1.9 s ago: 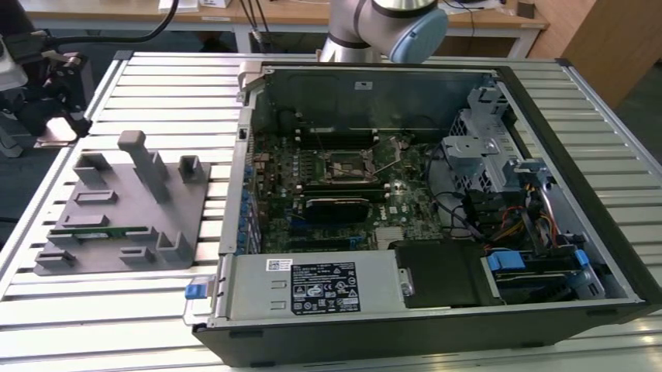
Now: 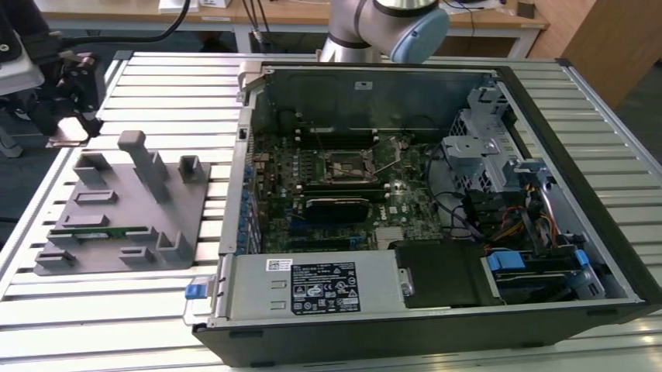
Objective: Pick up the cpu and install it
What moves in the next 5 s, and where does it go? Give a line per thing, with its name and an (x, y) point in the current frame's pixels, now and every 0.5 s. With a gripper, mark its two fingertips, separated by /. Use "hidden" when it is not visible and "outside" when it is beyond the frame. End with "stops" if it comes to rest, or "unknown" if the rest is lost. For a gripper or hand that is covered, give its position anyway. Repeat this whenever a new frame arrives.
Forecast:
silver square CPU: (68, 132) (71, 132) (75, 132) (79, 131) (83, 131) (87, 131) (91, 131) (95, 131) (97, 131) (101, 131) (105, 131)
gripper: (102, 143)/(66, 143) (105, 143)/(69, 143) (108, 143)/(72, 143) (111, 143)/(75, 143) (114, 143)/(79, 143) (118, 143)/(83, 143) (122, 143)/(86, 143) (125, 143)/(89, 143) (128, 143)/(92, 143) (131, 143)/(95, 143) (134, 143)/(99, 143)

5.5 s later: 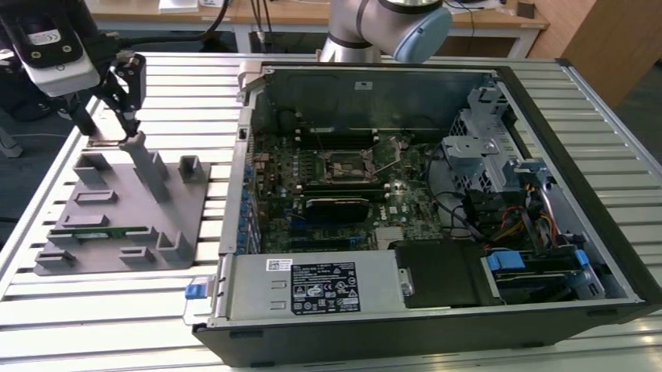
silver square CPU: (109, 131) (115, 131) (122, 131) (129, 130) (135, 130) (141, 129) (146, 128) (141, 118) (137, 108) (137, 104) (143, 104)
gripper: (137, 142)/(102, 143) (142, 142)/(106, 142) (146, 142)/(111, 142) (152, 142)/(117, 142) (161, 142)/(126, 142) (171, 142)/(137, 142) (173, 140)/(139, 140) (170, 132)/(134, 132) (165, 121)/(128, 120) (165, 118)/(128, 118) (172, 118)/(134, 118)

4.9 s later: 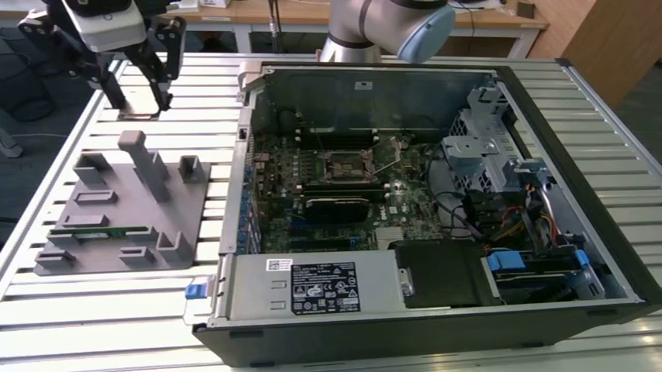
silver square CPU: (140, 104) (155, 104) (167, 104) (176, 104) (189, 104) (204, 104) (218, 104) (233, 104) (250, 103) (268, 102) (286, 101)
gripper: (169, 118)/(131, 118) (184, 118)/(147, 117) (194, 117)/(158, 117) (202, 117)/(166, 117) (211, 117)/(175, 117) (221, 117)/(185, 117) (236, 117)/(200, 116) (254, 117)/(218, 116) (273, 116)/(237, 116) (290, 114)/(256, 114) (303, 111)/(270, 110)

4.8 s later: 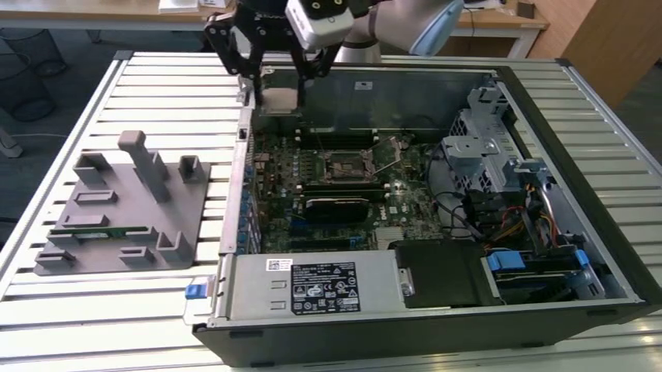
silver square CPU: (279, 101) (295, 100) (311, 98) (325, 97) (335, 97) (345, 96) (352, 96) stops
gripper: (298, 112)/(264, 112) (312, 109)/(279, 109) (327, 108)/(295, 107) (341, 106)/(310, 106) (351, 106)/(321, 105) (359, 105)/(329, 105) (365, 105)/(336, 104) stops

